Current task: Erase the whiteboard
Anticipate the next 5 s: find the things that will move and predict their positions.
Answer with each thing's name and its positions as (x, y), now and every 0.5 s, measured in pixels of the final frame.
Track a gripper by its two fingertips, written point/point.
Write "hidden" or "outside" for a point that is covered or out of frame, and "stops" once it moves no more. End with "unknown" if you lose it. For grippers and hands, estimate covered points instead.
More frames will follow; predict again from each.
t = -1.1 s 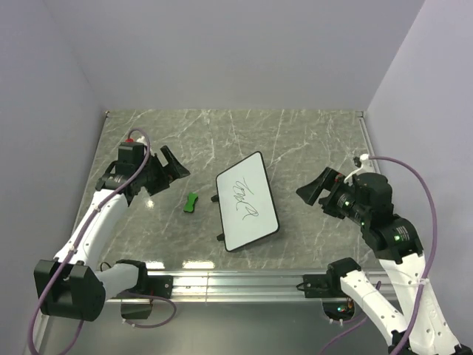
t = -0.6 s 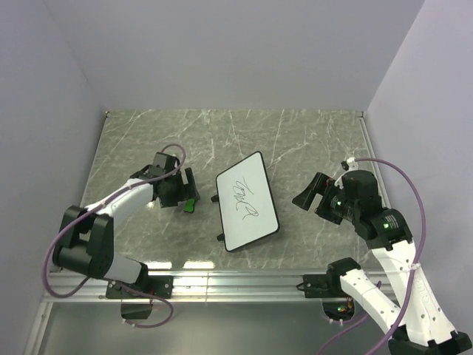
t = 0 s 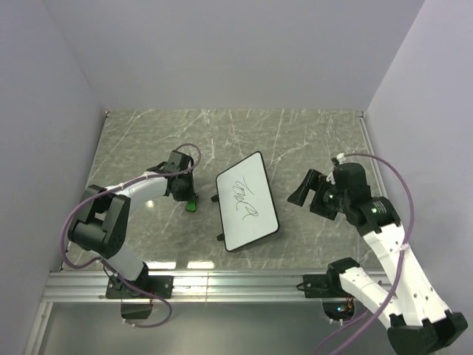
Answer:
green eraser: (191, 202) (205, 187) (259, 205) (261, 206) (239, 203) (257, 216) (243, 216) (243, 205) (237, 195) (243, 188) (258, 182)
robot's left gripper: (193, 199)/(194, 199) (206, 184)/(207, 184) (261, 201)/(261, 201) (261, 202)/(261, 202) (240, 200)/(241, 200) (275, 225)/(275, 225) (241, 214)/(241, 214) (265, 188)/(265, 188) (252, 186)/(252, 186) (235, 190)/(235, 190) (267, 178)/(267, 178)
robot's right gripper: (289, 199)/(310, 208) (270, 185)/(286, 192) (263, 192)/(265, 193) (267, 193)/(269, 193) (271, 195)/(273, 196) (271, 195)/(273, 195) (271, 195)/(273, 195) (269, 194)/(271, 195) (271, 197)/(273, 198) stops

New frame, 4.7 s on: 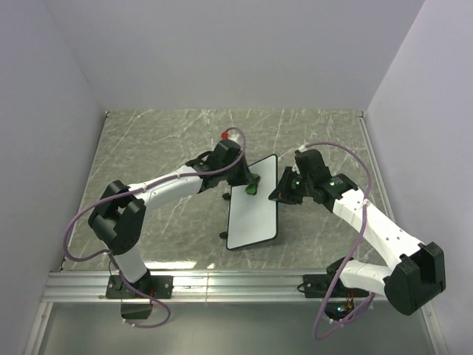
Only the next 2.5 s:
green eraser: (253, 184) (255, 181) (228, 183) (192, 195) (190, 200) (190, 200)
black-framed whiteboard: (253, 203) (253, 204) (253, 206) (254, 215) stops
robot's left gripper: (254, 181)/(255, 181) (250, 179)/(251, 178) (227, 179)/(228, 179) (187, 191)/(196, 189) (173, 203)/(196, 196) (164, 178)/(190, 170)
robot's right gripper: (271, 198)/(272, 198) (271, 199)/(273, 199) (270, 200)/(271, 201) (273, 210)/(274, 210) (271, 208)/(291, 215) (310, 191)/(330, 198)

